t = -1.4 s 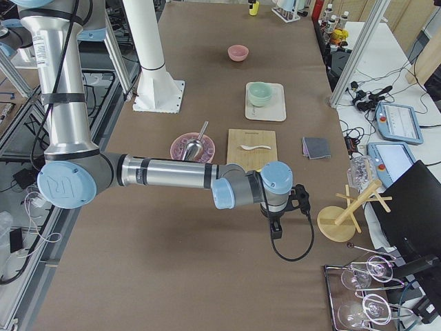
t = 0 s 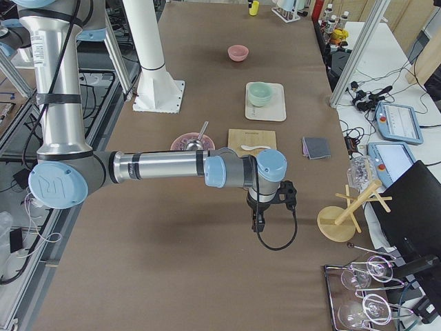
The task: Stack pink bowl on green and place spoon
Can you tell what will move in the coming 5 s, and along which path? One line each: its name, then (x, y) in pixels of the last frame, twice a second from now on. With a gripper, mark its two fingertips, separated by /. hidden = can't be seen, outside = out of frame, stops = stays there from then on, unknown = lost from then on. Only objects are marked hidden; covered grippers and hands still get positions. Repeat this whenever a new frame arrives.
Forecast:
small pink bowl: (238, 53) (238, 53) (238, 53) (238, 53) (238, 53) (238, 53) (238, 53) (241, 55) (245, 57) (250, 60) (260, 68)
robot's left gripper: (249, 6)/(247, 10) (249, 6)/(248, 10) (249, 6)/(248, 10) (249, 6)/(248, 10) (250, 6)/(248, 10) (250, 16)/(249, 20) (246, 38)/(246, 43) (239, 48)/(238, 52) (238, 52)/(238, 52) (247, 56)/(247, 56) (257, 63)/(257, 63)
robot's right gripper: (253, 204)/(255, 228) (249, 205)/(252, 228) (248, 204)/(250, 228) (248, 202)/(251, 226) (249, 201)/(251, 225) (253, 193)/(257, 215) (257, 177)/(261, 198) (259, 172)/(263, 192) (260, 170)/(265, 190) (263, 157)/(265, 175) (260, 144)/(262, 160)

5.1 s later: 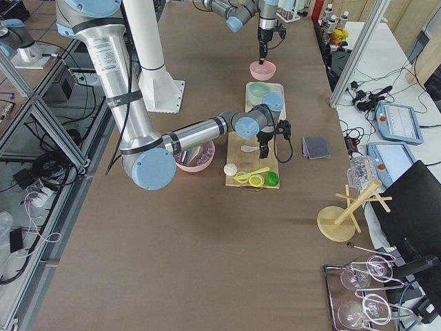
small pink bowl: (263, 70) (262, 77) (261, 83) (260, 88) stops
white spoon: (254, 148) (254, 148) (254, 148) (254, 148) (254, 149) (258, 125) (262, 101) (264, 86) (265, 87) (267, 91) (268, 92)
robot's left gripper: (259, 66)/(259, 66) (257, 74)/(257, 75) (256, 80)/(256, 80) (256, 79)/(256, 84) (255, 73)/(255, 79) (255, 67)/(254, 73) (255, 54)/(255, 58) (255, 51)/(256, 55) (255, 51)/(255, 55) (257, 37)/(256, 42) (250, 14)/(246, 20)
robot's right gripper: (259, 143)/(261, 158) (257, 141)/(259, 156) (256, 142)/(258, 156) (256, 144)/(257, 158) (257, 148)/(257, 154) (260, 141)/(260, 144) (265, 107)/(265, 110) (268, 85)/(268, 88) (266, 90)/(266, 95) (274, 125)/(274, 140) (273, 180)/(279, 200)

